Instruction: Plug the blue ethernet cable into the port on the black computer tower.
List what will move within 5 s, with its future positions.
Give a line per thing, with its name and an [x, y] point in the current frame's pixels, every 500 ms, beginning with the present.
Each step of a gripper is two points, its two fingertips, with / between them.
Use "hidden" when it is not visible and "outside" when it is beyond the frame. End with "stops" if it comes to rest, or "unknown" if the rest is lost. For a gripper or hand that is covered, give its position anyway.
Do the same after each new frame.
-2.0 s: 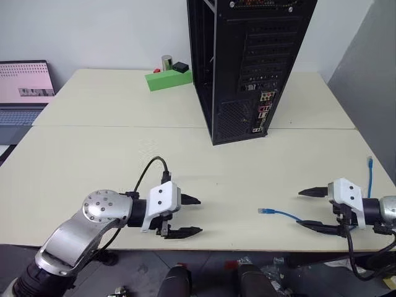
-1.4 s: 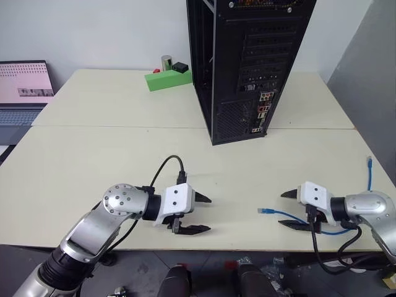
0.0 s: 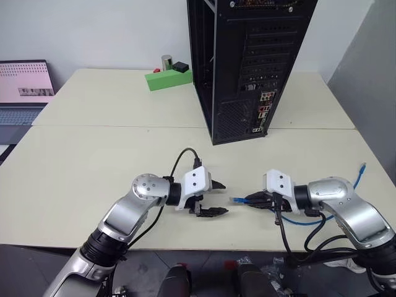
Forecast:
blue ethernet cable: [304, 204] [303, 203] [303, 202] [303, 203] [302, 202] [301, 202] [298, 200] [294, 197] stops
left gripper: [226, 187]/[228, 210] [227, 192]/[230, 207] [227, 194]/[229, 203] [231, 189]/[233, 208] [233, 192]/[234, 203] [231, 195]/[231, 201] [227, 191]/[227, 197] [224, 184]/[223, 190] [224, 180]/[222, 187] [225, 180]/[224, 186] [225, 174]/[226, 182]
right gripper: [244, 198]/[244, 203] [243, 196]/[242, 201] [242, 195]/[241, 200] [241, 196]/[241, 200] [241, 195]/[240, 200] [246, 190]/[246, 203] [244, 183]/[242, 200] [235, 177]/[231, 193] [230, 180]/[227, 193] [228, 180]/[227, 186] [232, 174]/[232, 178]

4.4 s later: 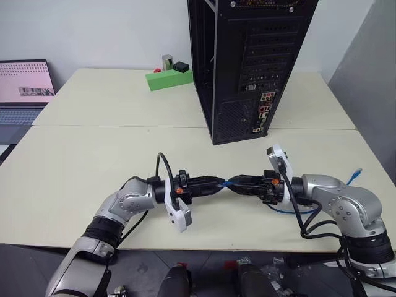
blue ethernet cable: [293, 196] [293, 197] [300, 183] [308, 172] [312, 171] [315, 170] [314, 169] [314, 169] [310, 167] stops
left gripper: [225, 180]/[223, 186] [226, 179]/[224, 185] [224, 156]/[232, 172] [214, 134]/[243, 149] [212, 128]/[242, 142] [211, 124]/[241, 139] stops
right gripper: [228, 180]/[227, 186] [228, 179]/[228, 184] [248, 150]/[247, 155] [265, 125]/[263, 129] [267, 119]/[264, 122] [268, 114]/[265, 117] [267, 113]/[264, 116] [267, 112]/[265, 115] [263, 111]/[260, 114] stops

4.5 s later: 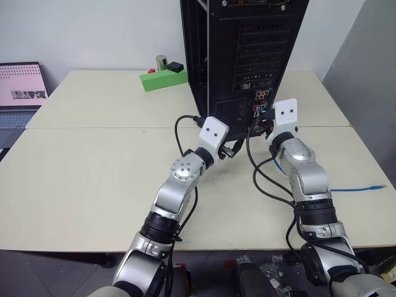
right gripper: [262, 111]/[259, 114] [262, 111]/[260, 114] [263, 111]/[260, 114] [262, 112]/[260, 115] [262, 112]/[259, 115] [262, 111]/[259, 114] [261, 110]/[258, 113] [260, 110]/[258, 113] [258, 108]/[256, 111] [264, 111]/[256, 114] [274, 116]/[257, 119]

